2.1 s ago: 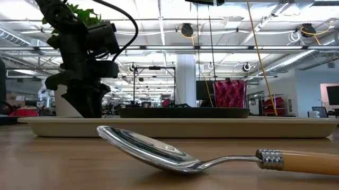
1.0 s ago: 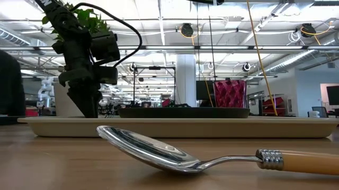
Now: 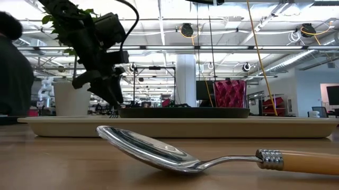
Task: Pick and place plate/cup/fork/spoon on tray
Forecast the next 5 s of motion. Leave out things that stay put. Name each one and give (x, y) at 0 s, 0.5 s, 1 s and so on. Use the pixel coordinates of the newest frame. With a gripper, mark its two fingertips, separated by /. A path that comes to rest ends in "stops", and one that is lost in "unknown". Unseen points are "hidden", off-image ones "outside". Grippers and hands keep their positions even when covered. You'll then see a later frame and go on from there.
metal fork: (114, 114) (95, 115) (113, 110) (114, 112) (114, 114) (114, 113) (113, 110) hidden hidden hidden hidden
robot's left gripper: (122, 102)/(117, 105) (120, 114)/(115, 118) (115, 115)/(110, 120) (119, 114)/(114, 118) (121, 113)/(116, 117) (124, 101)/(120, 105) (115, 104)/(108, 106) (115, 119)/(108, 122) (107, 122)/(99, 124) (98, 125)/(88, 127) (94, 126)/(81, 128)

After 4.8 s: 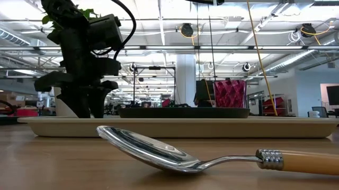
robot's left gripper: (94, 126)/(82, 128) (94, 126)/(81, 129) (99, 112)/(87, 113) (97, 109)/(82, 110) (102, 108)/(86, 112) (108, 105)/(108, 106) (97, 115)/(101, 116) (84, 115)/(88, 117) (91, 117)/(96, 117) (84, 121)/(89, 122) (87, 121)/(91, 122)

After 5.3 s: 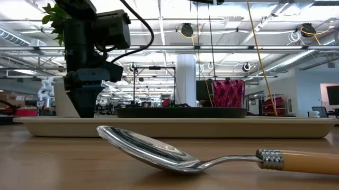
robot's left gripper: (87, 121)/(90, 122) (83, 122)/(85, 123) (85, 121)/(84, 123) (89, 121)/(85, 123) (91, 121)/(87, 123) (92, 121)/(87, 123) (87, 122)/(89, 123) (90, 122)/(86, 123) (90, 121)/(91, 122) (89, 121)/(93, 122) (95, 112)/(97, 112)

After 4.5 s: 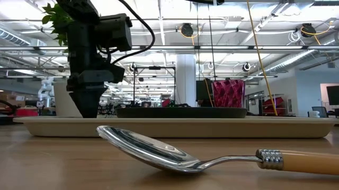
spoon with wooden handle: (228, 156) (228, 156) (228, 156) (228, 156) (228, 156) (228, 156) (228, 156) (228, 156) (217, 135) (189, 82) (162, 29)
robot's left gripper: (89, 121)/(93, 122) (95, 112)/(97, 112) (116, 94)/(112, 98) (111, 91)/(108, 94) (102, 76)/(102, 76) (116, 34)/(116, 34) (108, 29)/(108, 29) (97, 18)/(97, 18) (89, 12)/(88, 12) (88, 11)/(88, 10) outside
robot's right gripper: outside outside outside outside (190, 20)/(192, 24) outside (252, 5)/(242, 32) outside/(338, 134) outside/(337, 180) (191, 97)/(191, 98) outside

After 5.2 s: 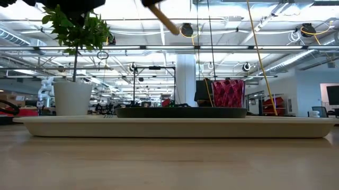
spoon with wooden handle: (151, 7) (140, 19) (129, 30) (119, 41) (103, 50) (106, 77) (111, 89) (111, 92) hidden hidden hidden
robot's left gripper: outside (120, 0)/outside (125, 5)/outside (122, 23)/(122, 23) (110, 25)/(109, 24) (124, 68)/(123, 67) (125, 82)/(124, 80) (123, 83)/(122, 81) (127, 88)/(124, 80) (132, 88)/(129, 80) (119, 93)/(111, 93)
robot's right gripper: (150, 0)/outside (147, 15)/(148, 15) (140, 21)/(141, 20) (141, 20)/(142, 19) (144, 15)/(145, 14) (149, 3)/(150, 2) outside outside stops

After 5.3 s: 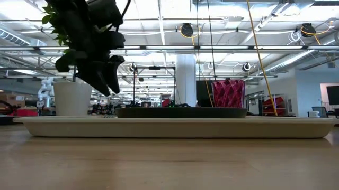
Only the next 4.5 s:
robot's left gripper: (118, 92)/(109, 95) (113, 92)/(101, 93) (113, 111)/(102, 112) (116, 110)/(106, 111) (128, 110)/(123, 112) (127, 110)/(122, 113) (127, 109)/(122, 113) (126, 115)/(119, 120) stops

